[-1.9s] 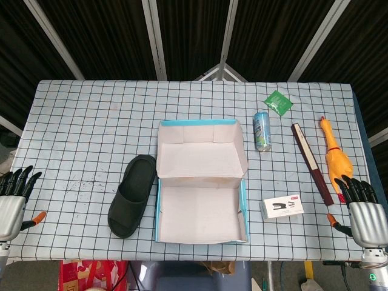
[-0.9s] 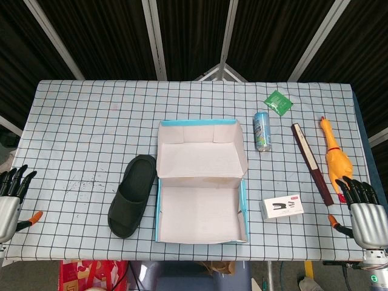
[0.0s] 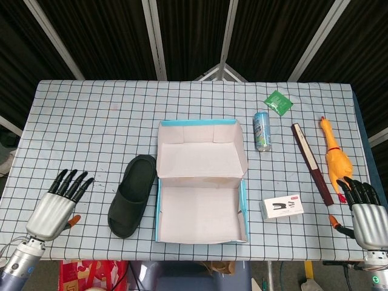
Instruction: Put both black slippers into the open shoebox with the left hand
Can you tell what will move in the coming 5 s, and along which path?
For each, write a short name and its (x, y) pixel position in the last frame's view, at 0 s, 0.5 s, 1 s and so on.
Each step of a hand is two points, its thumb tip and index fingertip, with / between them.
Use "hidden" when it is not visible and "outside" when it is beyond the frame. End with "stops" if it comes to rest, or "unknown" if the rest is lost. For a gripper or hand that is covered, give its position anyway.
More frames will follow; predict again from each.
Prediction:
black slipper: (131, 198) (131, 198) (131, 198) (131, 198) (131, 198) (131, 198) (131, 198) (131, 198) (131, 198) (131, 196) (124, 190)
left robot hand: (79, 216)/(93, 179) (100, 226)/(119, 191) (110, 225)/(127, 195) (114, 226)/(129, 200) (116, 226)/(129, 202) (115, 226)/(129, 201) (116, 225)/(131, 201) (117, 224)/(132, 201) (118, 222)/(132, 203) (116, 221)/(129, 203) (107, 216)/(119, 199)

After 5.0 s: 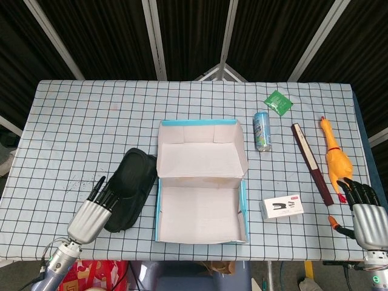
black slipper: (124, 190) (118, 166) (143, 169) (176, 169) (194, 173) (189, 183) (195, 177) (202, 178) (201, 176) (202, 178) (206, 183)
left robot hand: (107, 216)/(119, 199) (99, 199)/(113, 183) (111, 190)/(147, 185) (139, 176)/(187, 180) (158, 179)/(193, 187) (156, 188)/(189, 196) (164, 182)/(197, 190) (172, 181)/(204, 190) (172, 179)/(204, 188) (175, 181)/(207, 190) (179, 186)/(210, 194)

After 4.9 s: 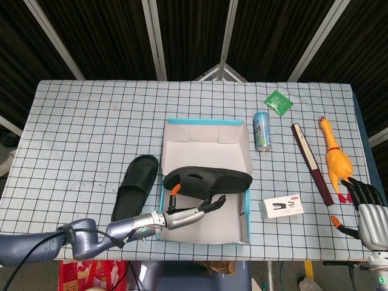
black slipper: (207, 182) (205, 184) (204, 189) (202, 188) (201, 190) (198, 189) (200, 189) stops
left robot hand: (179, 186)/(211, 193) (176, 188)/(207, 196) (175, 193)/(204, 200) (173, 193)/(202, 200) (173, 197)/(202, 202) (170, 195)/(200, 199) (170, 194)/(204, 198) (171, 193)/(208, 197) (173, 194)/(213, 198) (165, 190)/(205, 188) (129, 192)/(149, 168)

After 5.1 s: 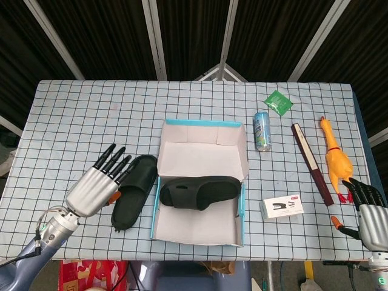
black slipper: (134, 192) (134, 192) (134, 192) (134, 192) (134, 192) (134, 192) (134, 192) (134, 192) (133, 193) (132, 192) (126, 188)
left robot hand: (120, 193)/(135, 164) (120, 193)/(130, 159) (118, 192)/(130, 155) (118, 191)/(138, 156) (127, 191)/(144, 159) (131, 190)/(148, 159) (135, 191)/(145, 161) (135, 190)/(144, 163) (135, 189)/(142, 165) (133, 186)/(140, 164) (127, 182)/(134, 159)

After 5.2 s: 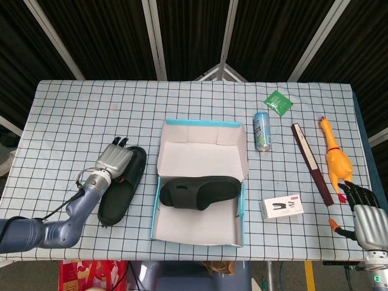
black slipper: (122, 186) (120, 167) (152, 158) (175, 186) (189, 200) (197, 210) (201, 213) (201, 215) (201, 216) (201, 218) (196, 220)
left robot hand: (124, 179)/(132, 156) (123, 164)/(139, 139) (142, 177)/(185, 147) (167, 201)/(208, 186) (183, 213)/(222, 202) (193, 222)/(231, 214) (198, 224)/(234, 218) (198, 226)/(234, 221) (199, 227)/(233, 223) (199, 231)/(232, 226) (195, 233)/(227, 228)
right robot hand: (330, 219)/(338, 184) (330, 220)/(338, 184) (332, 220)/(340, 184) (332, 219)/(341, 184) (334, 219)/(344, 183) (336, 219)/(346, 183) (336, 219)/(347, 183) (338, 219)/(349, 183) stops

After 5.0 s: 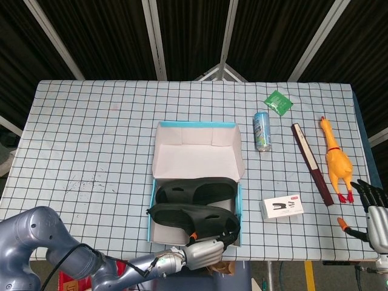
left robot hand: (195, 233)/(227, 228) (195, 231)/(228, 227) (194, 230)/(234, 224) (196, 228)/(236, 217) (196, 221)/(223, 202) (200, 206)/(223, 174) (207, 208)/(231, 174) (210, 207)/(234, 178) (211, 206)/(235, 182) (209, 207)/(234, 182) (205, 210)/(235, 181)

